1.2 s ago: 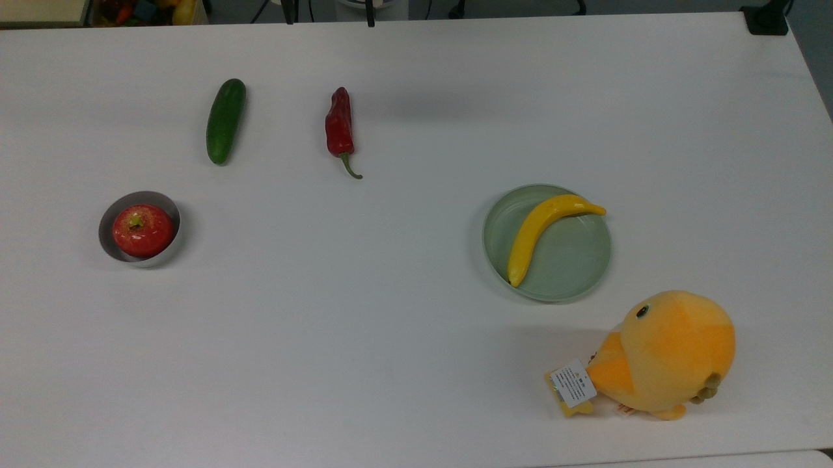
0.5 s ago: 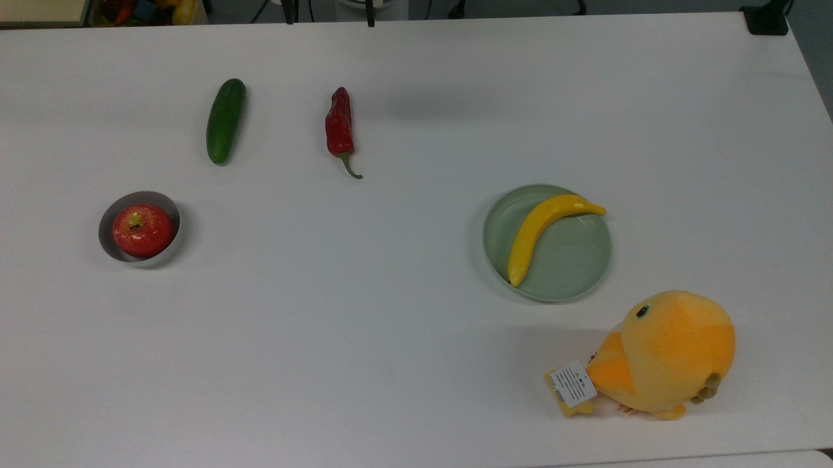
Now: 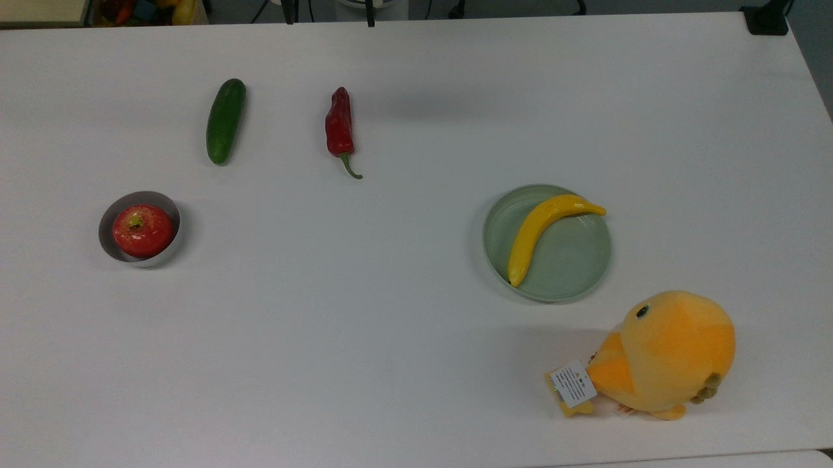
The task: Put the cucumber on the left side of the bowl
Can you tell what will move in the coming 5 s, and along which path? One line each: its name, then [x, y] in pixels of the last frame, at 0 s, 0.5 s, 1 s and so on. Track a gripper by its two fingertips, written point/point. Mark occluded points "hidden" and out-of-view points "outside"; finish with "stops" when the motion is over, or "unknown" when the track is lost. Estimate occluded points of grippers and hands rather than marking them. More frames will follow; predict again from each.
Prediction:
green cucumber: [225, 121] [225, 121] [225, 121] [225, 121] [225, 121] [225, 121] [222, 120] [214, 118] [208, 114] [203, 117] [221, 172]
gripper: [293, 19]/[366, 21] [295, 32]/[366, 25] [246, 21]/[316, 17] [149, 14]/[219, 15] [150, 71]/[209, 76] [174, 96]/[228, 100] [190, 106]/[241, 110] [203, 110]/[230, 111] [198, 102]/[227, 103] [187, 103]/[219, 104] [208, 164]/[240, 163]

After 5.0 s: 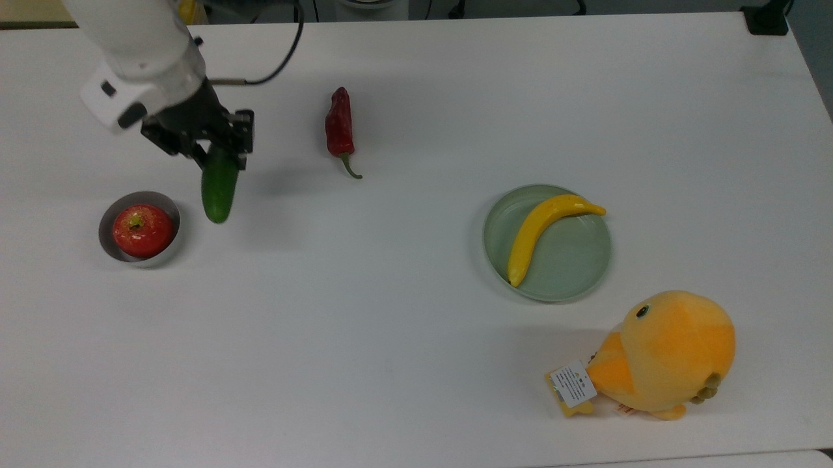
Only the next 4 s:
green cucumber: [221, 173] [234, 217] [233, 231] [238, 237] stops
gripper: [209, 165]/[241, 164] [221, 208]/[251, 207] [221, 224]/[250, 223] [202, 221]/[257, 220] [189, 176]/[249, 181] [184, 52]/[247, 67] outside [333, 2]/[402, 16] [323, 9]/[396, 10]

